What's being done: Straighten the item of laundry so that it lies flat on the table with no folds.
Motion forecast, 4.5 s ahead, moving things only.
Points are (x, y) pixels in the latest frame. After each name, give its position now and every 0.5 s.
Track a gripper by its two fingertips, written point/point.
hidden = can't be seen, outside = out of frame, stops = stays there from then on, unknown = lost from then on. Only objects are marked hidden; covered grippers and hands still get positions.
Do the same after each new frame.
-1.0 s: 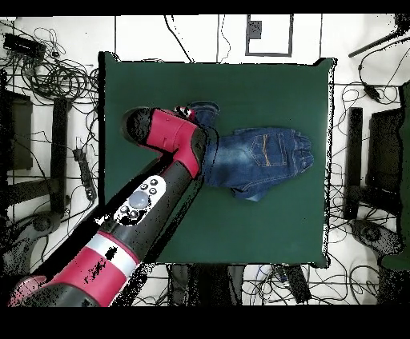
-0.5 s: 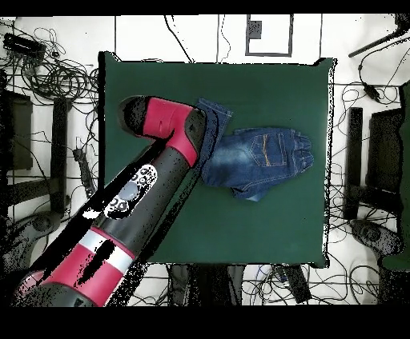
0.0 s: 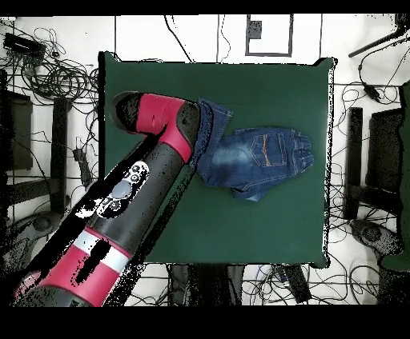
gripper: (204, 122)/(202, 135) (198, 103)/(197, 117) (214, 93)/(212, 107) (239, 104)/(240, 118) (239, 105)/(244, 118) (230, 104)/(237, 116) (230, 110)/(238, 122) (232, 118)/(242, 127) (222, 124)/(232, 133) (211, 127)/(222, 136)

